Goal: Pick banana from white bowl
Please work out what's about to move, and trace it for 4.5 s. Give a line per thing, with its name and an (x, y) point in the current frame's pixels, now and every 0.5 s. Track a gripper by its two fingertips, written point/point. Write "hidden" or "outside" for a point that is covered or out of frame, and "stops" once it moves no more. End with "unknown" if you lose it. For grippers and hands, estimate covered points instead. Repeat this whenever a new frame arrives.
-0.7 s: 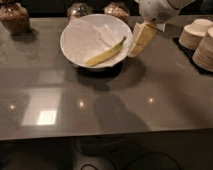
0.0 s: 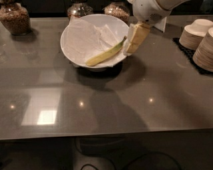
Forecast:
robot gripper: (127, 55)/(125, 54) (120, 55)/(115, 44) (112, 55)/(105, 34) (107, 56)/(98, 30) (106, 60)/(98, 38) (106, 62)/(100, 44) (109, 63)/(103, 48) (110, 62)/(105, 50) (112, 60)/(108, 50) (114, 56)/(111, 47)

